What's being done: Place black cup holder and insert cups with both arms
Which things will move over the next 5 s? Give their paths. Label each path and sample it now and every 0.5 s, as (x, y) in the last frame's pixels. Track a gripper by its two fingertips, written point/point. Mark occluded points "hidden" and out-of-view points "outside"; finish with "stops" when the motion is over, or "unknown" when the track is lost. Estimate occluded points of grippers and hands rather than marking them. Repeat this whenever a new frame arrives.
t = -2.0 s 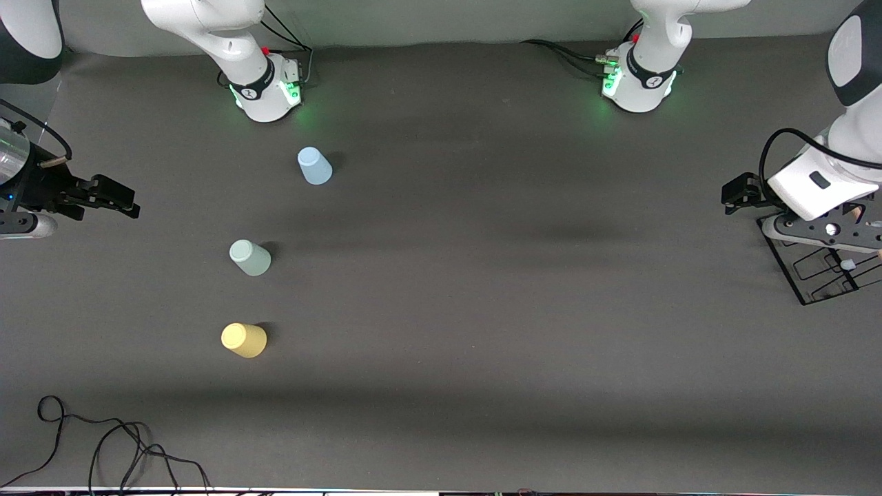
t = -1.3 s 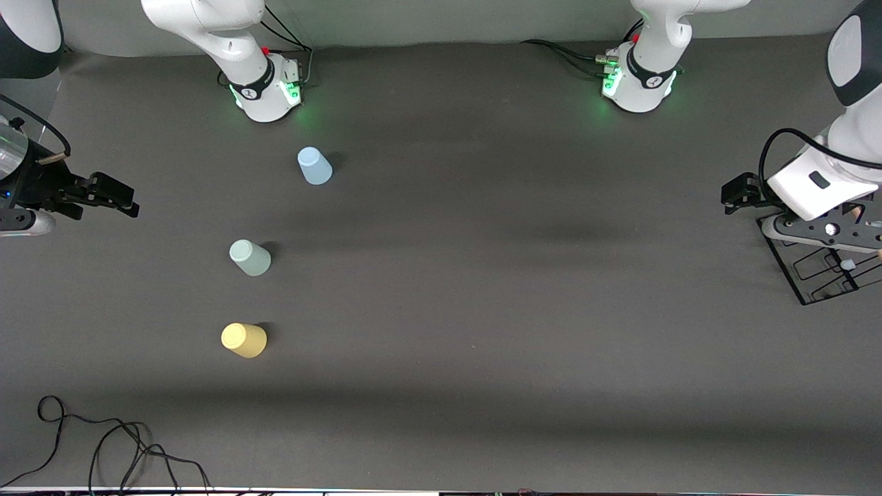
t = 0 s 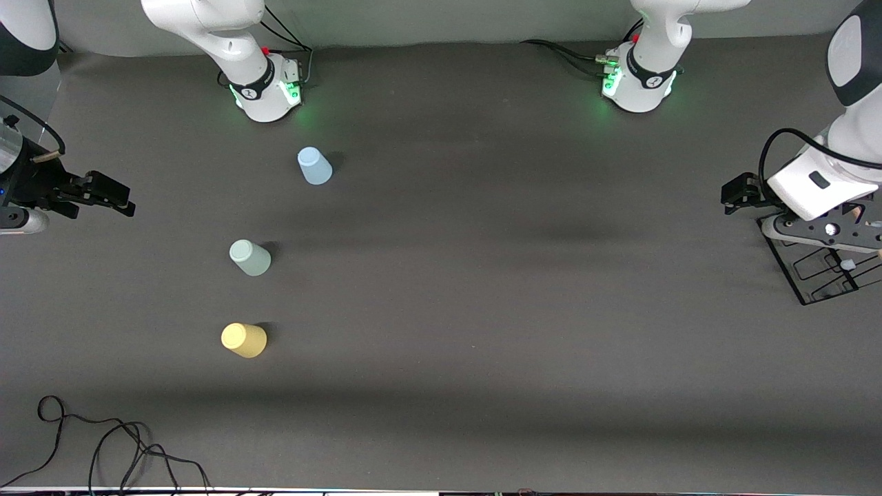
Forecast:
black wire cup holder with wooden handle: (834, 248) (834, 248) (834, 248) (834, 248) (834, 248) (828, 248) (813, 249) (739, 255) (622, 264) (553, 259) (483, 255)
robot's left gripper: (729, 210)/(788, 218) (755, 213)/(816, 218) (870, 211)/outside outside (859, 230)/outside (846, 232)/(866, 228) (843, 233)/(850, 232) (785, 248)/(793, 248) (639, 253)/(647, 253) (544, 235)/(552, 235) (474, 229)/(481, 228)
robot's right gripper: (79, 213)/(131, 212) (79, 213)/(131, 212) (79, 214)/(131, 212) (79, 214)/(131, 212) (80, 214)/(132, 212) (80, 214)/(132, 212) (82, 215)/(133, 213) (83, 215)/(135, 214) (88, 216)/(139, 214) (111, 213)/(161, 209) (153, 191)/(200, 188)

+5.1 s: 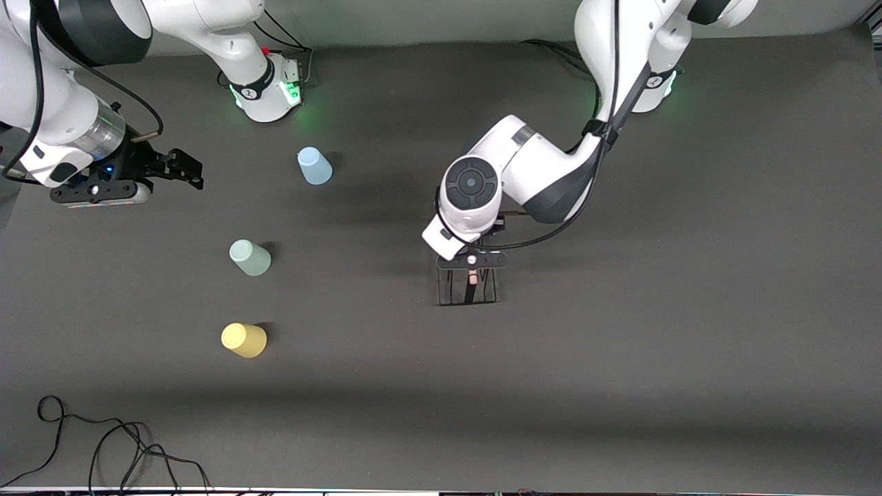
pale green cup: (249, 258) (249, 258) (249, 258) (249, 258) (264, 246) (286, 228) (308, 211) (381, 197) (421, 202) (425, 219) (429, 227)
robot's left gripper: (467, 232)/(474, 232) (448, 235)/(478, 233) (590, 232)/(644, 229) (749, 230)/(812, 237) (730, 219)/(788, 227) (735, 207)/(794, 215) stops
robot's right gripper: (153, 189)/(199, 186) (151, 203)/(194, 199) (196, 238)/(234, 235) (225, 252)/(260, 248) (232, 255)/(256, 253) (187, 235)/(216, 232) (254, 207)/(285, 210) (380, 176)/(401, 197) (414, 182)/(431, 204) (421, 199)/(437, 220) (423, 208)/(439, 230)

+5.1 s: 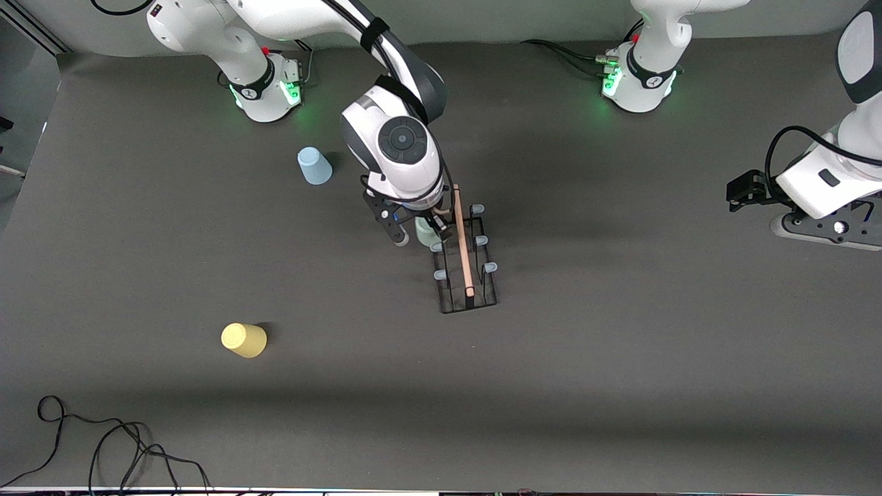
yellow cup: (244, 339) (244, 339) (244, 339) (244, 339) (244, 339) (238, 337) (240, 333) (300, 309) (360, 285) (411, 267) (429, 271)
robot's right gripper: (421, 207)/(439, 232) (396, 184)/(422, 219) (252, 248)/(295, 265) (165, 317)/(212, 312) (196, 354)/(238, 346) (217, 344)/(252, 338) (208, 336)/(236, 332) (191, 286)/(223, 289) (319, 254)/(345, 273) (400, 248)/(420, 272) (413, 253)/(432, 276)

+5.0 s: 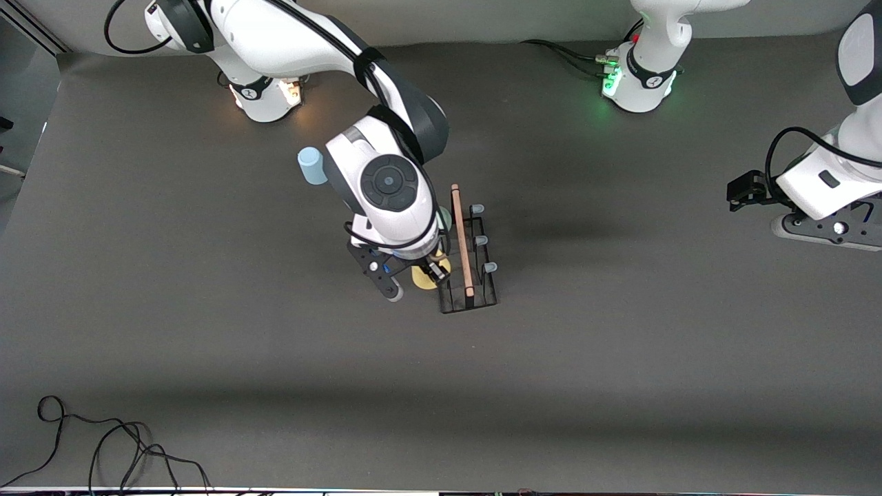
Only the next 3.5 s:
robot's right gripper: (415, 254)/(433, 276) (425, 262)/(443, 283) (425, 263)/(450, 293) (402, 225)/(435, 256) (275, 197)/(324, 212) (113, 210)/(163, 210) (74, 207)/(126, 203) (78, 209)/(130, 204)

